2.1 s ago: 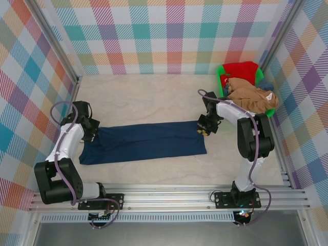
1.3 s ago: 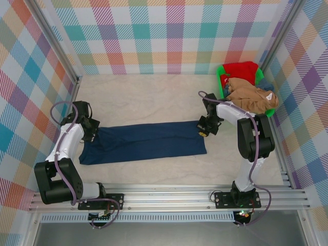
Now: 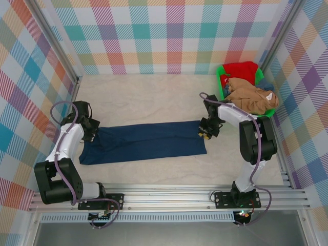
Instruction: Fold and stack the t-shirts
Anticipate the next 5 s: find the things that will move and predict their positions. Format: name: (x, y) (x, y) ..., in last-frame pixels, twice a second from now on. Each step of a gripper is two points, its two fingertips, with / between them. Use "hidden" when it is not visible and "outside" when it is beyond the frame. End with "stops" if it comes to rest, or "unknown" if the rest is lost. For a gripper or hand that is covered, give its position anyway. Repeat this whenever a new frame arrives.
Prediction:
navy blue t-shirt: (143, 142) (143, 142) (143, 142) (141, 141) (141, 133) (142, 134) (142, 136) (142, 139) stops
robot's left gripper: (94, 133)/(94, 133) (94, 133)/(94, 133) (94, 133)/(94, 133) (93, 119)/(93, 119) (94, 97)/(94, 97) (95, 97)/(95, 97) (91, 113)/(91, 113) (91, 131)/(91, 131) (90, 145)/(90, 145) (89, 154)/(90, 154) (91, 157)/(91, 157)
robot's right gripper: (201, 136)/(204, 137) (200, 137)/(203, 138) (202, 137)/(202, 137) (200, 122)/(200, 122) (197, 105)/(197, 105) (195, 104)/(195, 104) (199, 113)/(199, 113) (200, 118)/(200, 118) (202, 122)/(202, 122) (203, 127)/(203, 127) (203, 127)/(203, 127)

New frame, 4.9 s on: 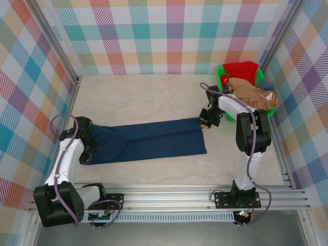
robot's left gripper: (90, 155)/(90, 155) (93, 160)/(93, 160) (97, 160)/(97, 160) (98, 158)/(98, 158) (94, 154)/(94, 154) (99, 160)/(99, 160) (99, 167)/(103, 162) (113, 160)/(122, 157) (114, 159)/(117, 159) (108, 152)/(108, 152) (99, 143)/(104, 142)
robot's right gripper: (203, 127)/(203, 127) (203, 129)/(203, 129) (202, 130)/(202, 130) (201, 131)/(201, 131) (202, 131)/(202, 131) (202, 131)/(202, 131) (200, 130)/(204, 131) (198, 132)/(203, 134) stops

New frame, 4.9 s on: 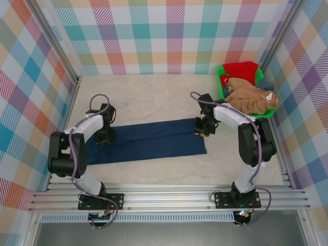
robot's left gripper: (102, 144)/(107, 143) (91, 142)/(98, 140) (103, 153)/(109, 149) (108, 149)/(109, 148) (110, 153)/(111, 153) (118, 163)/(118, 162) (122, 164)/(122, 164) (125, 164)/(125, 164) (125, 152)/(125, 152) (127, 147)/(127, 147) (118, 154)/(127, 146)
robot's right gripper: (197, 134)/(201, 135) (197, 134)/(200, 135) (194, 133)/(199, 134) (187, 132)/(191, 133) stops

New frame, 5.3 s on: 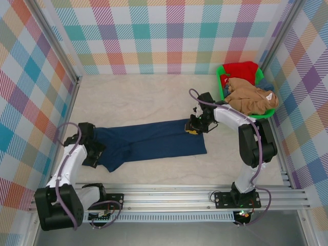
navy blue t-shirt: (142, 142) (142, 142) (142, 142) (142, 142) (142, 142) (142, 142) (142, 142) (144, 140) (148, 135) (151, 130) (152, 126)
robot's left gripper: (97, 162)/(102, 152) (101, 167)/(104, 161) (101, 158)/(101, 158) (101, 166)/(105, 160) (103, 164)/(103, 163) (97, 152)/(97, 152) (95, 147)/(95, 147) (93, 142)/(97, 137) (107, 151)/(110, 147) (117, 110)/(120, 106) (118, 108)/(122, 103)
robot's right gripper: (186, 131)/(189, 132) (186, 131)/(189, 132) (186, 131)/(189, 132) (186, 131)/(189, 132) (185, 131)/(189, 132) (185, 130)/(189, 132) (185, 130)/(189, 132) (185, 129)/(188, 130) (186, 127)/(188, 128) (184, 146)/(188, 147) (176, 136)/(180, 137)

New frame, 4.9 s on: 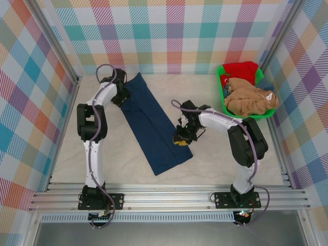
navy blue t-shirt: (152, 126) (152, 126) (156, 125) (161, 125) (161, 126) (161, 128) (160, 128) (159, 128) (158, 130) (157, 124) (156, 119)
robot's left gripper: (120, 104)/(125, 99) (128, 109)/(131, 105) (134, 110)/(137, 106) (153, 104)/(157, 100) (138, 110)/(144, 104) (144, 161)/(153, 157) (148, 178)/(157, 173) (150, 175)/(150, 175) (142, 175)/(142, 175) (136, 173)/(136, 173) (134, 154)/(134, 154)
robot's right gripper: (176, 143)/(180, 144) (174, 132)/(177, 133) (174, 144)/(176, 145) (177, 148)/(179, 149) (179, 140)/(183, 142) (189, 156)/(194, 159) (189, 163)/(193, 165) (185, 166)/(185, 166) (183, 173)/(183, 173) (177, 172)/(177, 172) (174, 157)/(174, 157)

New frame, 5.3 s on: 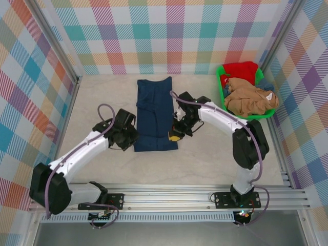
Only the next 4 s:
robot's left gripper: (134, 140)/(134, 140) (136, 119)/(136, 119) (134, 115)/(140, 109) (129, 120)/(133, 116) (132, 117)/(136, 113) (134, 115)/(136, 112) (136, 113)/(136, 113) (138, 106)/(138, 106) (140, 105)/(140, 105)
robot's right gripper: (171, 139)/(171, 139) (170, 116)/(170, 116) (172, 110)/(176, 113) (170, 111)/(174, 113) (171, 108)/(174, 109) (170, 109)/(172, 110) (172, 108)/(172, 108) (174, 107)/(174, 107) (174, 109)/(175, 109)

